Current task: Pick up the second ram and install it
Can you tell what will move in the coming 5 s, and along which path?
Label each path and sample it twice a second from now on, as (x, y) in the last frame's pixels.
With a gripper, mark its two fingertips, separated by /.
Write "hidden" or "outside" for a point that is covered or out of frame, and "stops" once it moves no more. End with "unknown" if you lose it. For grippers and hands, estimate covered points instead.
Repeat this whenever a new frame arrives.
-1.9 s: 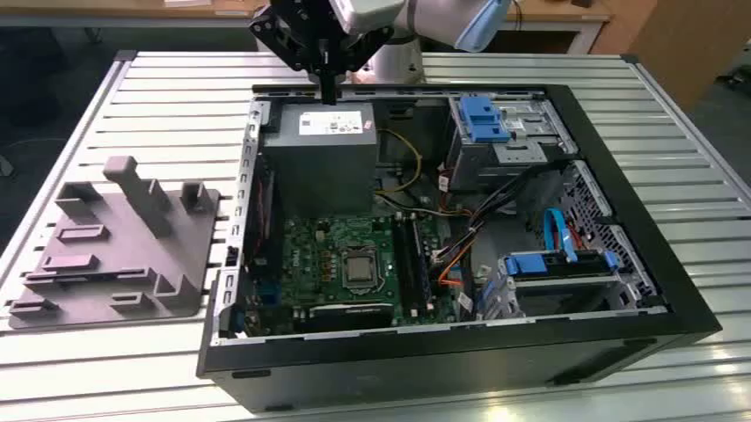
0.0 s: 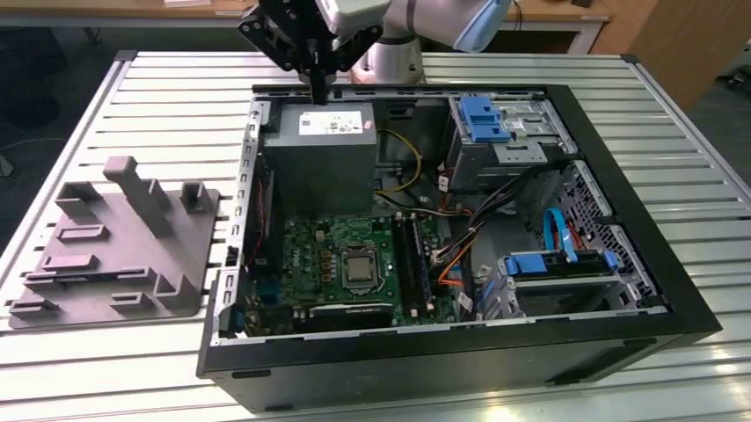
gripper: (324, 110)/(323, 110) (317, 110)/(317, 110) (310, 110)/(309, 110) (302, 110)/(302, 110) (294, 111)/(294, 111) (285, 111)/(285, 111) (277, 111)/(277, 111) (269, 111)/(269, 111) (264, 112)/(264, 112) (255, 112)/(255, 112) (246, 112)/(246, 112)

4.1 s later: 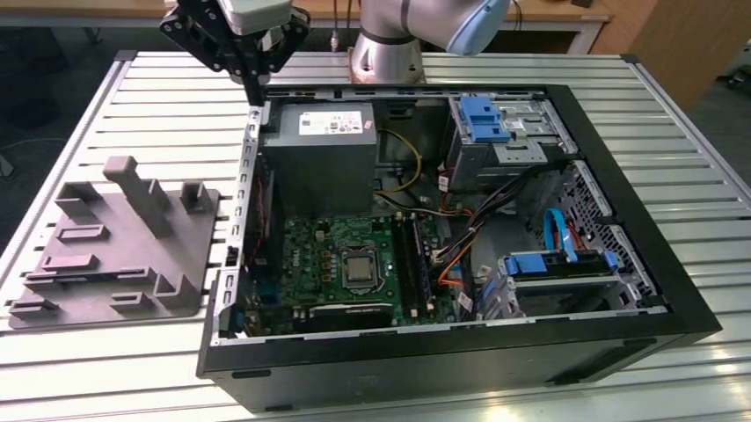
gripper: (262, 112)/(262, 112) (254, 112)/(253, 112) (244, 112)/(244, 112) (233, 113)/(233, 113) (221, 113)/(221, 113) (209, 113)/(209, 113) (196, 114)/(196, 114) (184, 114)/(184, 114) (172, 115)/(172, 115) (161, 115)/(161, 115) (151, 115)/(150, 115)

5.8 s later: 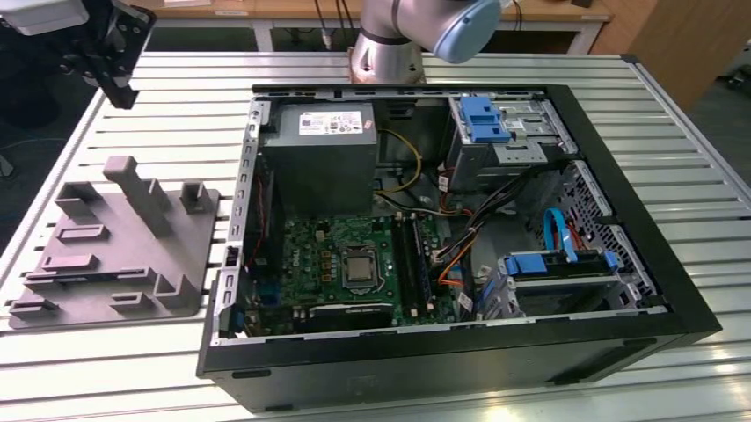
gripper: (132, 116)/(132, 116) (119, 116)/(119, 116) (107, 117)/(106, 117) (95, 118)/(95, 118) (89, 120)/(89, 120) (85, 123)/(85, 123) (82, 125)/(81, 125) (81, 125)/(81, 125) (79, 129)/(79, 129) (75, 136)/(75, 136) (71, 144)/(71, 144)

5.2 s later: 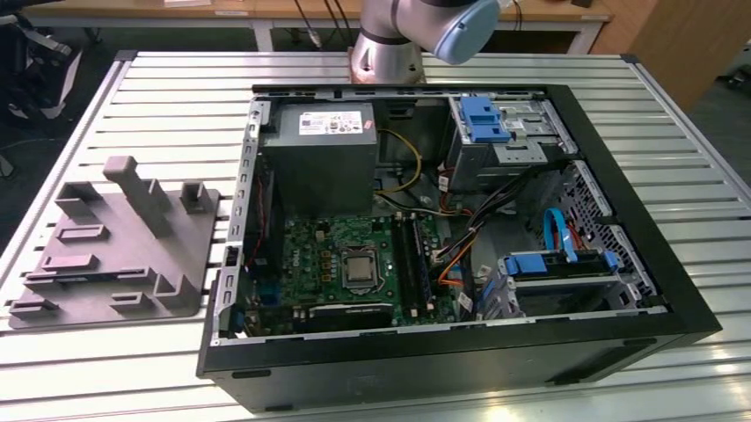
gripper: (69, 148)/(69, 148) (66, 157)/(65, 157) (62, 168)/(62, 168) (60, 179)/(60, 179) (59, 190)/(59, 190) (58, 201)/(58, 201) (58, 213)/(58, 213) (59, 222)/(59, 222) (60, 226)/(60, 226) (57, 230)/(57, 230) (53, 233)/(52, 233)

